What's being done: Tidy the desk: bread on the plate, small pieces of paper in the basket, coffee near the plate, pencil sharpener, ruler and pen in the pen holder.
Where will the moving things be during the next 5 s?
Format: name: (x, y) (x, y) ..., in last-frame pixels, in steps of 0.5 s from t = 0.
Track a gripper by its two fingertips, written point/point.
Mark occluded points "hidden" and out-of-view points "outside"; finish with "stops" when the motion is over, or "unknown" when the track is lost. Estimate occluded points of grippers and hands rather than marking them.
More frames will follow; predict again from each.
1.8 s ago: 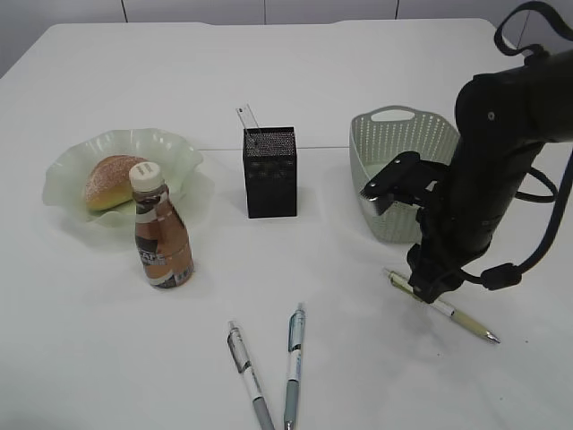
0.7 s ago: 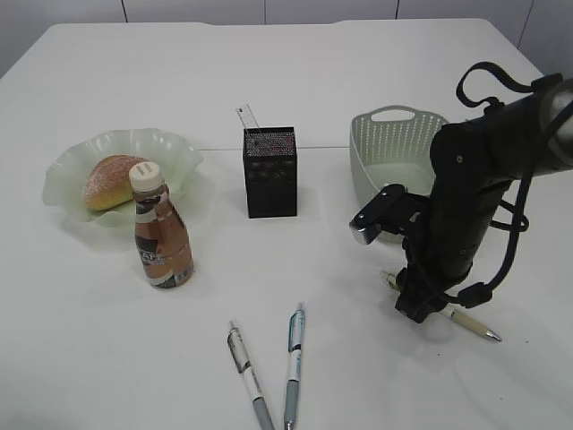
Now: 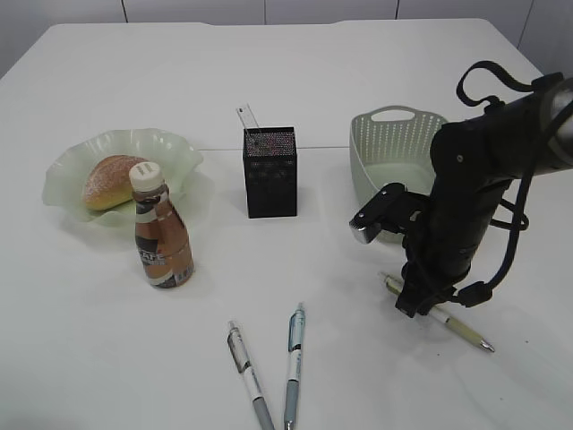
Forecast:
cream and olive pen: (437, 312) (402, 276) (366, 240) (298, 125) (277, 73) (269, 94) (266, 122) (263, 149) (262, 159) stops
robot's right gripper: (420, 307)/(423, 302) (412, 298)/(415, 293) (354, 235)/(358, 232) (293, 95)/(297, 94) (272, 60)/(276, 59) (268, 89)/(272, 87) (263, 104)/(276, 97) (283, 95)/(299, 89) (290, 156)/(315, 149) (291, 274)/(329, 271) (261, 313)/(297, 315)

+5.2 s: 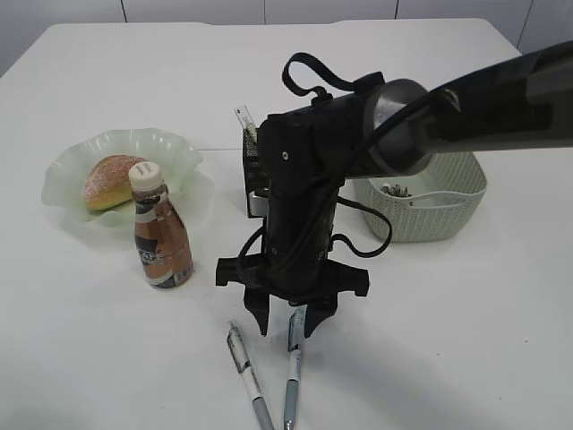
light blue pen: (295, 368) (295, 368) (295, 368) (297, 371) (282, 269) (281, 186) (280, 102) (278, 93) (274, 123) (272, 155) (272, 156)
robot's right gripper: (265, 325)/(301, 327) (275, 329)/(310, 329) (285, 338)/(307, 338) (290, 339)/(297, 339) (276, 227)/(283, 227) (302, 99)/(307, 102) (282, 65)/(286, 66) (271, 52)/(275, 51) (272, 79)/(280, 77) (273, 62)/(290, 62) (310, 77)/(333, 81)

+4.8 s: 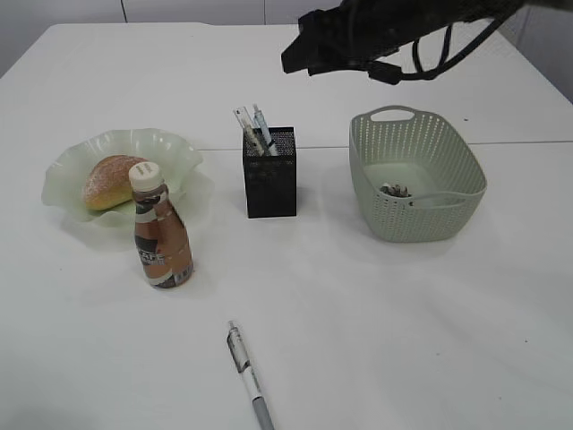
white and grey pen: (252, 383) (252, 383) (252, 383) (252, 383) (252, 383) (252, 383) (252, 383) (252, 383) (254, 386) (249, 358) (267, 247)
robot's right gripper: (291, 64)/(311, 67) (285, 128)/(313, 126) (218, 217)/(251, 206) (217, 310)/(247, 294) (219, 348)/(249, 330) (225, 364)/(255, 346) (227, 374)/(256, 356) (225, 374)/(254, 357) (236, 369)/(246, 363) (220, 359)/(226, 355) (247, 230)/(253, 230)

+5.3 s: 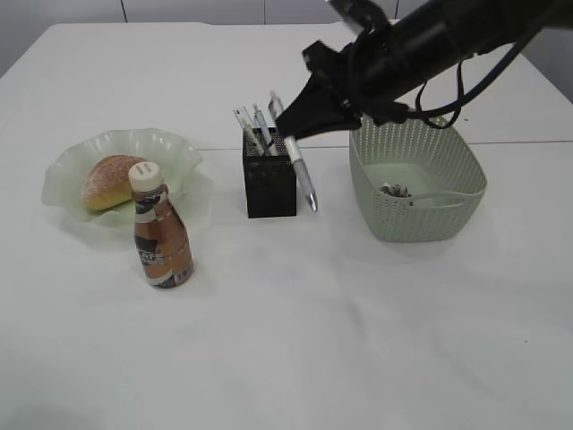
white and grey pen: (295, 150) (289, 74) (288, 69) (283, 88) (279, 107) (277, 159) stops
robot's right gripper: (284, 132)/(287, 134) (288, 31)/(291, 33) (287, 52)/(290, 51) (280, 74)/(283, 73) (276, 79)/(279, 77) (274, 82)/(283, 80) (316, 104)/(330, 108) (446, 147)/(465, 143) (528, 191)/(551, 186) outside outside

